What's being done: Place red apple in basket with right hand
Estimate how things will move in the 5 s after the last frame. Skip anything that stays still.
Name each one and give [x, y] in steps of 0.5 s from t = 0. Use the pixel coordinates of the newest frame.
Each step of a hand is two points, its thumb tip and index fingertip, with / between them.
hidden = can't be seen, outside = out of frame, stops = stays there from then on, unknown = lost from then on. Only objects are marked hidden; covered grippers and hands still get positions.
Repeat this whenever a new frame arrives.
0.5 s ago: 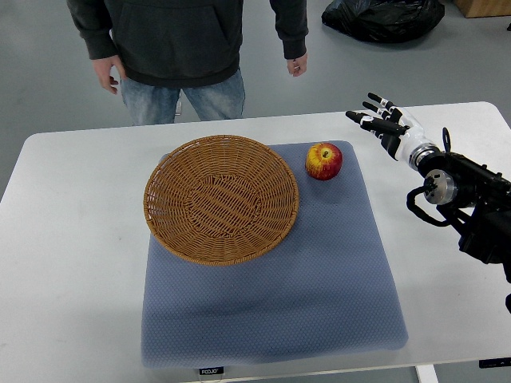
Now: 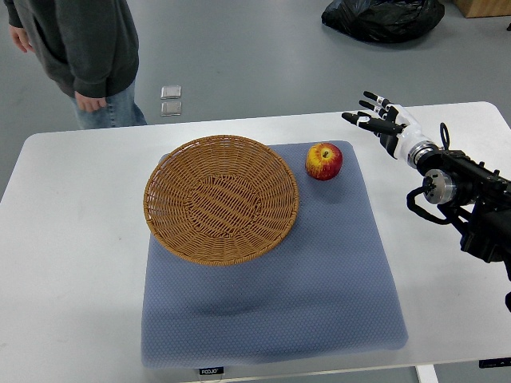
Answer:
red apple: [324, 161] [324, 161] [324, 161] [324, 161] [324, 161] [324, 161] [325, 161] [301, 136] [232, 147] [228, 181] [226, 193]
white and black robot hand: [343, 115]/[364, 93] [333, 130]/[346, 98] [323, 145]/[328, 104] [320, 158]/[316, 114] [322, 169]/[307, 126] [323, 179]/[299, 139] [323, 183]/[301, 151] [300, 159]/[279, 132] [236, 171]/[206, 146] [238, 203]/[204, 184] [236, 205]/[189, 175]

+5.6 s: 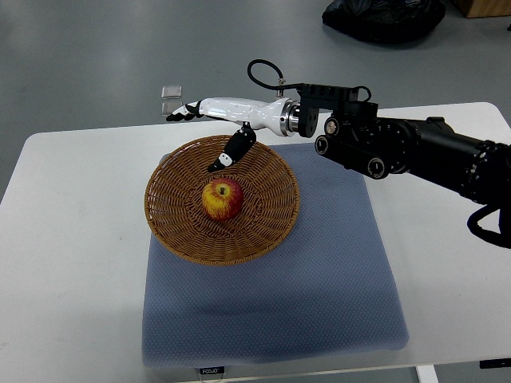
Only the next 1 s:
black plastic bag: [383, 18] [382, 14] [377, 9]
white and black robot hand: [209, 169]/[167, 119] [302, 121]/[313, 82] [341, 106]/[368, 84]

